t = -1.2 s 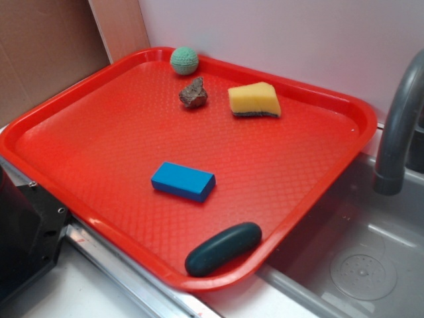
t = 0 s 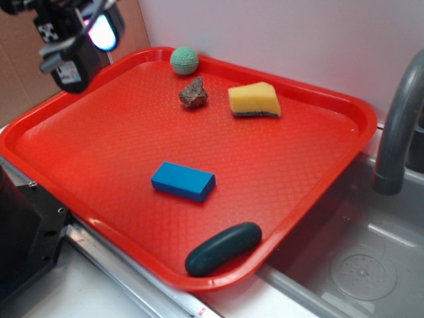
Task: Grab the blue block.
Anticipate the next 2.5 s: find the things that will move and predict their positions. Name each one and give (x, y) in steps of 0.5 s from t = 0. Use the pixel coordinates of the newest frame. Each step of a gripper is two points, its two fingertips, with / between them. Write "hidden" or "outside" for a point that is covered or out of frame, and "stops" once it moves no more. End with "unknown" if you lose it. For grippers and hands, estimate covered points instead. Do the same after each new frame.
blue rectangular block: (184, 182) (184, 182) (184, 182) (185, 181) (187, 181) (161, 117)
robot's right gripper: (116, 44)/(97, 73) (171, 95)/(139, 133) (188, 148)/(159, 187) (193, 164)/(169, 201) (192, 173)/(175, 201) (157, 115)/(155, 145)

